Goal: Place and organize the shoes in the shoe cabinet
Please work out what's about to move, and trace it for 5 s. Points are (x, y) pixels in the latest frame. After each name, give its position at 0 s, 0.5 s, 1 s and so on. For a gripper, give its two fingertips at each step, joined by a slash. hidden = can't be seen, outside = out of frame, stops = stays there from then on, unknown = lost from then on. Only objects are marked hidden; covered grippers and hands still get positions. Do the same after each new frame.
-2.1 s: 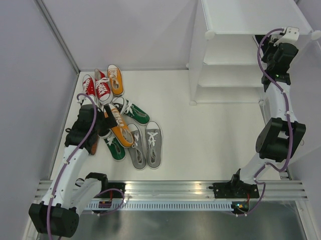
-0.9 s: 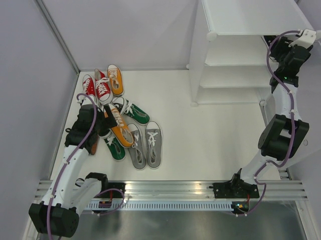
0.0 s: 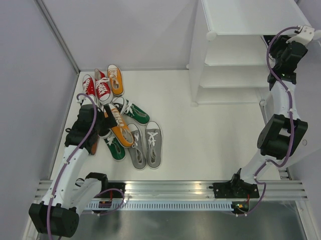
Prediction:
black sneaker with white laces: (111, 118) (111, 118) (111, 118) (111, 118) (111, 118) (110, 118) (100, 122) (99, 131) (104, 145) (104, 147) (103, 144)
robot's left gripper: (98, 125)/(114, 119) (98, 125)/(114, 119) (94, 126)/(109, 119) (91, 131)/(100, 125) (95, 131)/(103, 126) (101, 128)/(101, 128) (90, 118)/(90, 118) (92, 114)/(92, 114) (111, 147)/(113, 146) (106, 149)/(114, 145) (106, 150)/(106, 150)
robot's right gripper: (276, 42)/(287, 45) (270, 51)/(287, 59) (240, 86)/(256, 95) (210, 113)/(225, 116) (206, 117)/(221, 118) (205, 119)/(220, 120) (204, 120)/(219, 121) (204, 120)/(218, 120) (203, 120)/(217, 121) (202, 122)/(216, 121) (200, 124)/(213, 124)

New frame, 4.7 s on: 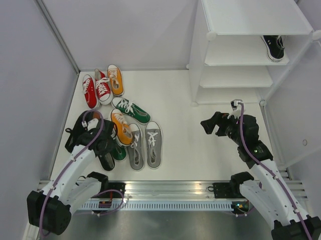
black sneaker with white laces: (104, 147) (103, 143) (156, 119) (175, 125) (186, 130) (186, 130) (186, 130) (186, 130) (186, 130) (186, 129) (197, 121)
robot's left gripper: (105, 151)/(112, 147) (106, 144)/(106, 144) (159, 117)/(159, 117) (189, 132)/(194, 131) (171, 115)/(188, 110) (126, 115)/(141, 108) (106, 125)/(123, 120) (104, 126)/(121, 121) stops
robot's right gripper: (201, 122)/(215, 122) (200, 124)/(213, 124) (208, 116)/(224, 115) (212, 123)/(228, 123) (202, 134)/(216, 134) (178, 142)/(192, 139) (170, 139)/(181, 137) (173, 140)/(183, 139) (177, 141)/(188, 140) (176, 143)/(182, 142) (187, 143)/(187, 143)

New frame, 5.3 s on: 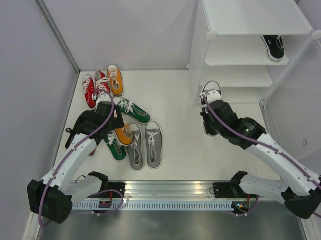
black sneaker with white laces: (211, 111) (222, 87) (234, 63) (242, 49) (246, 54) (248, 57) (248, 56) (248, 56) (248, 56) (248, 54) (248, 51)
white shoe cabinet: (248, 49) (247, 49) (247, 49) (247, 50) (248, 54) (248, 56) (247, 56) (247, 56) (247, 56) (248, 54) (248, 51)
robot's right gripper: (204, 123)/(204, 123) (223, 85)/(223, 85) (230, 68)/(230, 68) (237, 55)/(239, 54) (230, 59)/(250, 55) (227, 63)/(247, 60) (228, 59)/(248, 55) (230, 53)/(252, 48) (228, 70)/(247, 66) (196, 85)/(207, 81) (199, 71)/(199, 71)

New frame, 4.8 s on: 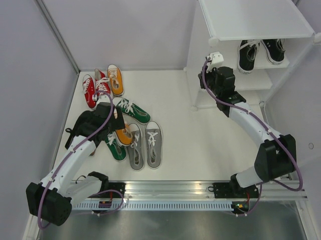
black sneaker with white laces: (248, 53) (249, 47) (250, 50) (249, 49) (248, 49) (249, 49) (250, 49) (254, 49) stops
robot's right gripper: (199, 75)/(200, 75) (199, 69)/(199, 69) (200, 69)/(200, 69) (192, 69)/(203, 69) (209, 66)/(227, 67) (243, 57)/(261, 63) (243, 59)/(253, 62) (260, 56)/(261, 57) (264, 53)/(272, 54) (261, 59)/(275, 63) (262, 60)/(269, 62)

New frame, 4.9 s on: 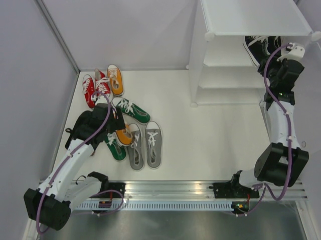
robot's left gripper: (104, 125)/(122, 122) (104, 125)/(122, 122) (104, 125)/(122, 122) (104, 125)/(122, 122) (106, 127)/(123, 124) (109, 132)/(126, 126) (111, 136)/(127, 130) (111, 136)/(126, 131) (103, 132)/(119, 126) (96, 131)/(112, 125) (95, 131)/(111, 125)
robot's right gripper: (262, 61)/(269, 63) (260, 53)/(266, 54) (259, 58)/(272, 63) (254, 81)/(271, 89) (214, 121)/(230, 125) (197, 135)/(213, 135) (175, 148)/(190, 144) (156, 158)/(170, 150) (139, 160)/(151, 153) (137, 156)/(144, 153) (141, 154)/(141, 154)

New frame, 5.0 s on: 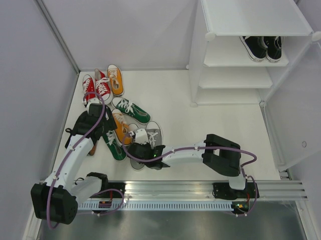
gray sneaker with white laces: (135, 147) (161, 137) (188, 126) (210, 115) (205, 99) (204, 98) (204, 97) (204, 96) (203, 90) (202, 85) (202, 84)
robot's right gripper: (141, 154)/(141, 154) (155, 153)/(155, 153) (202, 131)/(202, 131) (216, 121)/(216, 121) (211, 102)/(212, 103) (207, 99)/(220, 102) (204, 114)/(213, 122) (202, 109)/(207, 115) (204, 103)/(206, 106) (202, 98)/(204, 101) (201, 93)/(205, 100)

